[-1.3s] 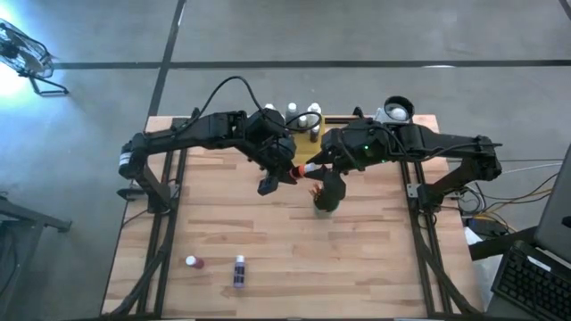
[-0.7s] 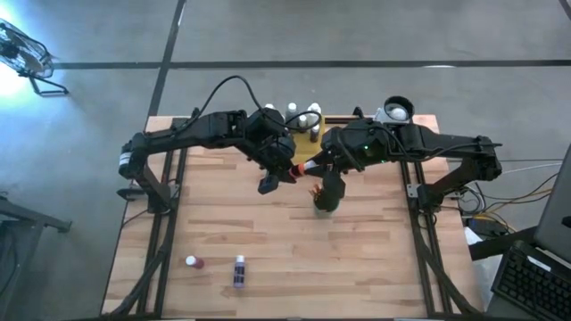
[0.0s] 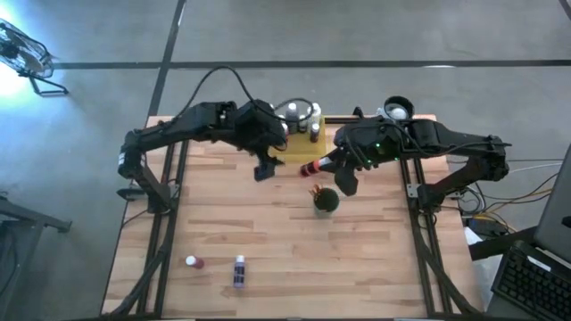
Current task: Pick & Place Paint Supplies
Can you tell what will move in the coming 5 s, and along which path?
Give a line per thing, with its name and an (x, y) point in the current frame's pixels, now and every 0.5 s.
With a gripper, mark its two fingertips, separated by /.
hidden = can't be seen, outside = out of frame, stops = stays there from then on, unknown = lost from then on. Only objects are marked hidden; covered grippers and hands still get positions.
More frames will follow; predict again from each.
red paint bottle: (315, 166) (310, 151) (304, 136) (299, 125) (299, 129) stops
robot's left gripper: (282, 148)/(283, 165) (244, 117)/(252, 134) (223, 109)/(234, 123) stops
robot's right gripper: (320, 168)/(321, 162) (323, 143)/(326, 137) (311, 137)/(313, 132) (299, 129)/(303, 126) stops

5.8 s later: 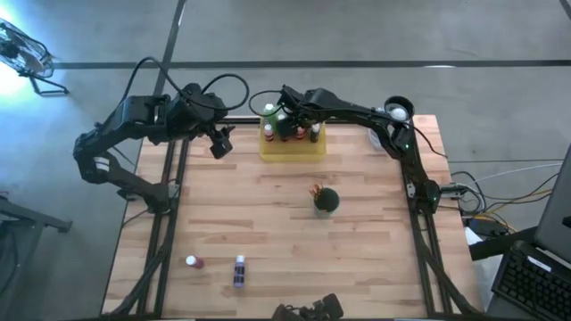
robot's left gripper: (223, 110)/(233, 126) (218, 114)/(226, 131) (217, 145)/(225, 158) (216, 189)/(223, 199) (189, 236)/(198, 245) (178, 252)/(191, 256) (179, 260)/(192, 265) (178, 259)/(190, 265) (180, 253)/(191, 259) (180, 250)/(191, 257) (185, 256)/(195, 263)
robot's right gripper: (294, 127)/(305, 123) (294, 119)/(303, 114) (308, 107)/(314, 101) (330, 106)/(334, 100) (319, 113)/(324, 104) (310, 119)/(314, 111) (338, 130)/(339, 127) (386, 127)/(386, 127) (412, 130)/(412, 130) (412, 137)/(412, 136) (412, 138)/(412, 137)

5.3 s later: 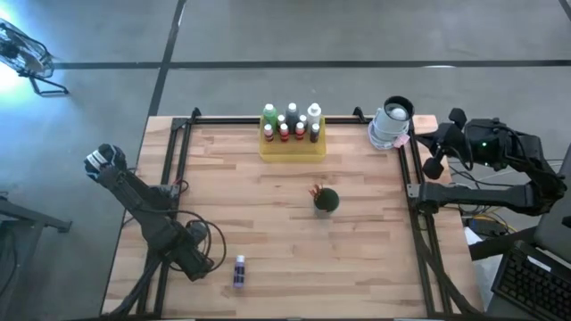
magenta paint bottle: hidden hidden hidden hidden hidden hidden (261, 202) (279, 177) (286, 155) hidden hidden
robot's left gripper: (184, 256)/(194, 263) (187, 258)/(196, 265) (188, 259)/(197, 266) (189, 260)/(195, 265) (189, 261)/(195, 265) (210, 249)/(216, 253) (242, 208)/(247, 211) (268, 172)/(272, 176) (275, 150)/(278, 154) (273, 135)/(277, 140) (268, 137)/(271, 142)

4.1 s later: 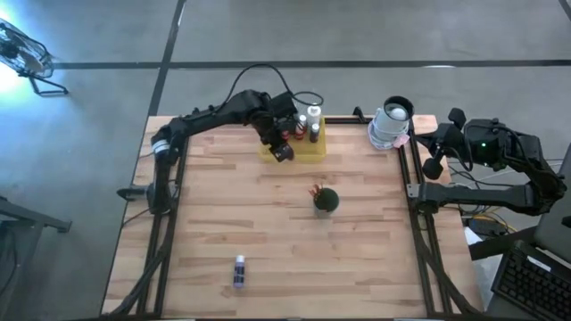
robot's left gripper: (276, 147)/(280, 152) (270, 134)/(273, 139) (268, 138)/(271, 143) (269, 139)/(272, 144) (270, 140)/(273, 145) (270, 140)/(273, 145) (269, 142)/(273, 147) (269, 144)/(272, 149) (270, 143)/(275, 150) (270, 143)/(275, 150) (260, 140)/(266, 150)

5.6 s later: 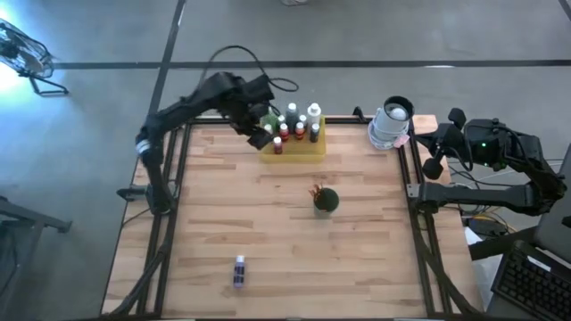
robot's left gripper: (249, 136)/(258, 145) (236, 160)/(247, 167) (229, 216)/(245, 218) (219, 246)/(235, 245) (229, 260)/(244, 259) (230, 268)/(244, 269) (234, 272)/(248, 274) (235, 278)/(249, 280) (234, 286)/(248, 286) (234, 287)/(248, 286) (235, 281)/(245, 279)

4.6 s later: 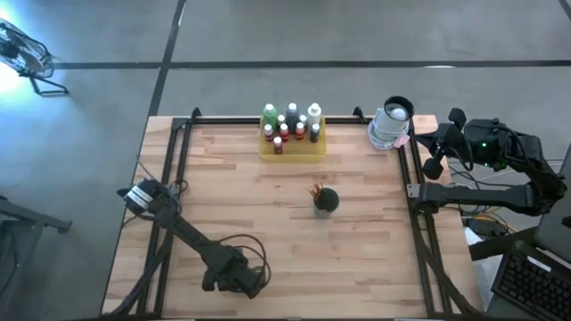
purple paint bottle: hidden hidden hidden (290, 235) (284, 219) (275, 201) (275, 198) (268, 199) stops
robot's left gripper: (234, 286)/(247, 285) (237, 279)/(245, 278) (261, 266)/(267, 268) (294, 242)/(298, 246) (282, 227)/(285, 233) (271, 208)/(273, 213) (270, 206)/(271, 211) (261, 205)/(262, 210) stops
robot's right gripper: (412, 137)/(412, 137) (412, 137)/(412, 137) (412, 137)/(412, 137) (412, 137)/(412, 137) (411, 136)/(411, 135) (396, 111)/(396, 111) (342, 119)/(342, 119) (311, 167)/(310, 160) (290, 190)/(288, 178) (279, 197)/(278, 184) (276, 197)/(275, 185)

